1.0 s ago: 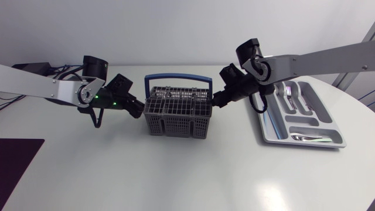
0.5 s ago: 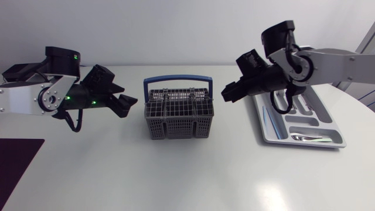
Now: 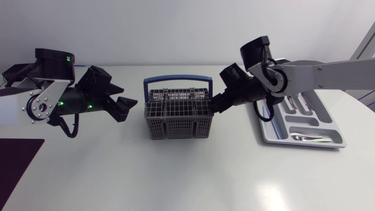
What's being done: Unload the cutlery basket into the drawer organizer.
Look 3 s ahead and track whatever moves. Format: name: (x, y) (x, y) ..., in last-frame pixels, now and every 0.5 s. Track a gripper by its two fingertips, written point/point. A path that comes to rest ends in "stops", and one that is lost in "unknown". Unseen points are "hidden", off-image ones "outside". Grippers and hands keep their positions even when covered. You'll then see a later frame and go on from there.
robot's left gripper: (125, 94)/(141, 109) (127, 90)/(144, 106) (112, 79)/(133, 95) (77, 74)/(105, 92) (57, 85)/(89, 103) (42, 100)/(77, 111) (46, 125)/(80, 128)
robot's right gripper: (210, 105)/(218, 101) (213, 98)/(222, 92) (233, 94)/(249, 86) (248, 97)/(273, 84) (274, 103)/(307, 88) (291, 113)/(329, 103) (295, 128)/(329, 126)

